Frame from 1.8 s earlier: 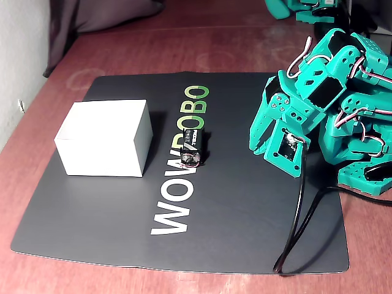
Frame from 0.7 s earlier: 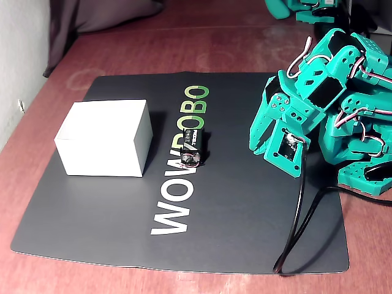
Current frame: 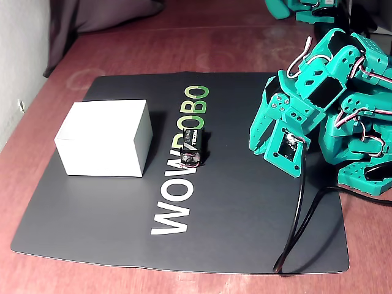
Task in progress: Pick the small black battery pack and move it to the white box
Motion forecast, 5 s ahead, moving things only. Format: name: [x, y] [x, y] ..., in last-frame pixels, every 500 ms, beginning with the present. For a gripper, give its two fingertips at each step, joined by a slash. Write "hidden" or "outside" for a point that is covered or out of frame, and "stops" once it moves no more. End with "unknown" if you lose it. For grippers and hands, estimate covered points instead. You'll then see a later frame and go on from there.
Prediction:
gripper: [254, 152]/[253, 152] [254, 152]/[253, 152] [254, 152]/[253, 152] [254, 153]/[254, 153] [254, 153]/[254, 153] [226, 96]/[226, 96] [190, 87]/[190, 87] [191, 109]/[175, 109] [202, 125]/[186, 126] [198, 137]/[183, 137] [208, 150]/[193, 152]

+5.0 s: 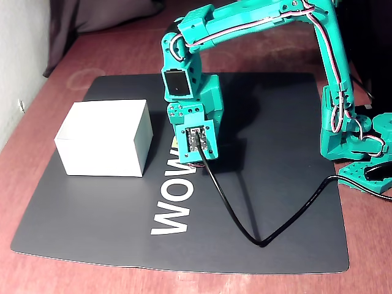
small black battery pack: [194, 147] hidden hidden hidden hidden [198, 145] hidden hidden [155, 103] [107, 85] [102, 95]
gripper: [208, 150]/[193, 152] [208, 155]/[193, 157] [211, 154]/[197, 156] [211, 153]/[198, 154] [216, 152]/[203, 153] [216, 151]/[204, 152] [215, 144]/[203, 145] [205, 134]/[192, 134] [162, 107]/[148, 106] [94, 78]/[84, 79] [76, 83]/[69, 89]

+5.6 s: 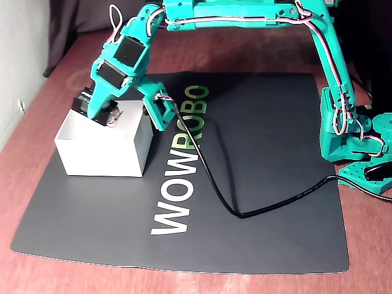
small black battery pack: [96, 108] [100, 110] [99, 110] [115, 119] hidden hidden hidden hidden hidden hidden hidden
gripper: [99, 109]/[93, 115] [104, 111]/[97, 117] [104, 112]/[97, 118] [120, 120]/[113, 126] [103, 113]/[96, 119] [102, 113]/[93, 120] [103, 113]/[92, 119] [134, 78]/[117, 72] [204, 99]/[186, 93] [248, 124]/[232, 117] [250, 137]/[236, 129]

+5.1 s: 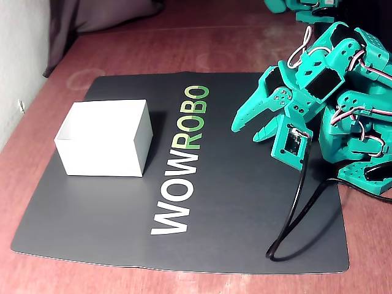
gripper: [250, 140]/[238, 132] [252, 146]/[244, 141] [252, 145]/[252, 145] stops

